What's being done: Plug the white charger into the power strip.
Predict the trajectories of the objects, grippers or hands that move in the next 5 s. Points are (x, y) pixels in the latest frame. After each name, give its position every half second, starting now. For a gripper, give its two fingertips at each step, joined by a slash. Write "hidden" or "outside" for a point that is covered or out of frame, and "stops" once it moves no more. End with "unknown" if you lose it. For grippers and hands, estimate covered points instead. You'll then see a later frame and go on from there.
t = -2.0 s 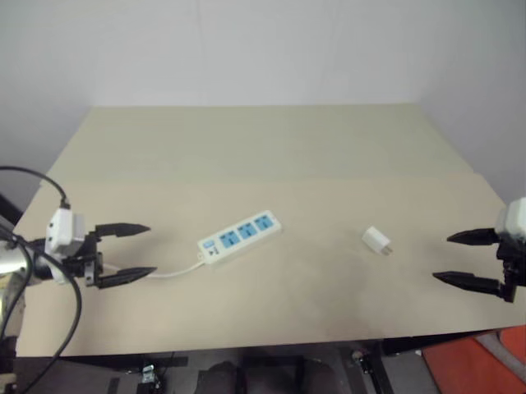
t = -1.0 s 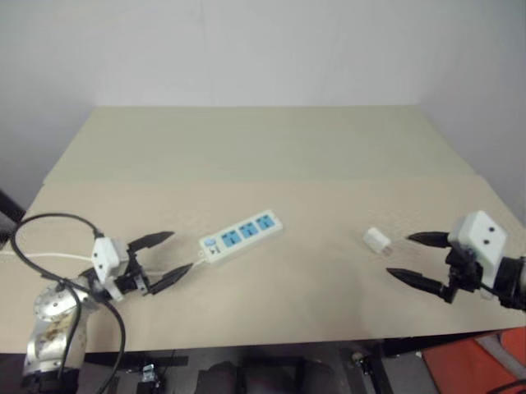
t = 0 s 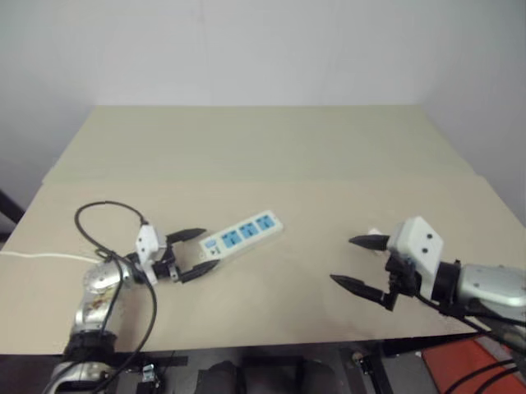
white power strip with blue sockets: (240, 236) (241, 236) (244, 236) (247, 237) (254, 244) (269, 243) (270, 243) (271, 242) (271, 244) (272, 250) (272, 255)
white charger: (376, 240) (376, 240) (376, 240) (376, 240) (376, 240) (377, 240) (377, 240) (378, 240) (368, 235) (346, 224) (324, 213)
left gripper: (207, 230)/(220, 260) (210, 233)/(224, 262) (212, 232)/(226, 259) (216, 234)/(228, 258) (222, 237)/(231, 263) (237, 235)/(245, 261) (238, 234)/(246, 261) (239, 233)/(247, 261) (239, 235)/(247, 263) (239, 239)/(245, 268) (239, 243)/(243, 273)
right gripper: (348, 240)/(330, 275) (349, 239)/(329, 273) (349, 239)/(329, 273) (349, 239)/(330, 273) (357, 231)/(336, 263) (383, 202)/(364, 225) (379, 212)/(362, 233) (375, 223)/(361, 241) (362, 225)/(351, 240) (339, 217)/(331, 230) (316, 208)/(311, 220)

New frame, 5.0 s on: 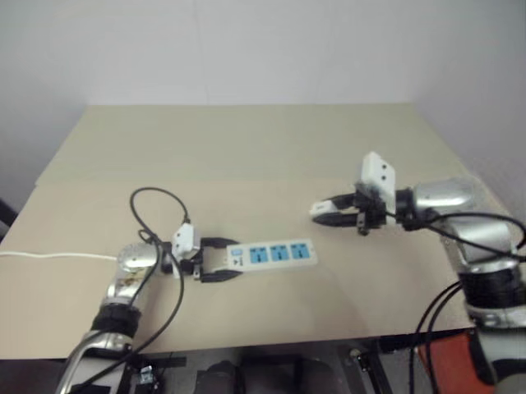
white power strip with blue sockets: (272, 255) (273, 261) (274, 266) (275, 268) (275, 269) (278, 273) (285, 276) (287, 277) (286, 276) (283, 276) (279, 275)
white charger: (324, 213) (286, 227) (260, 242) (252, 249) (257, 249) (261, 254) (270, 258) (274, 261) (273, 262) (270, 262) (266, 259)
left gripper: (239, 243)/(243, 273) (240, 247)/(244, 278) (241, 252)/(245, 283) (242, 254)/(245, 285) (243, 255)/(246, 286) (246, 257)/(249, 288) (251, 259)/(254, 291) (253, 260)/(256, 292) (252, 261)/(255, 293) (249, 261)/(254, 293) (246, 260)/(251, 292)
right gripper: (316, 208)/(311, 220) (277, 220)/(274, 233) (251, 235)/(248, 248) (244, 242)/(240, 253) (250, 241)/(246, 254) (254, 246)/(251, 259) (262, 249)/(259, 263) (265, 251)/(262, 266) (265, 252)/(262, 267) (267, 250)/(265, 267) (275, 245)/(275, 265)

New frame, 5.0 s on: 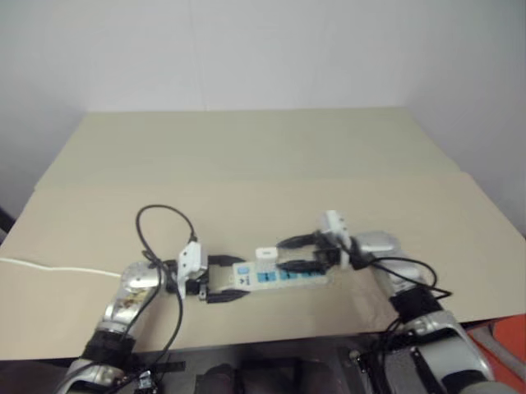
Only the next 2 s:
white power strip with blue sockets: (279, 275) (273, 273) (273, 270) (273, 266) (274, 264)
left gripper: (246, 260)/(251, 292) (240, 259)/(244, 292) (240, 258)/(244, 289) (239, 249)/(245, 284) (233, 239)/(239, 277)
right gripper: (275, 245)/(275, 265) (284, 240)/(281, 271) (303, 222)/(301, 257) (325, 225)/(323, 262) (338, 227)/(336, 264)

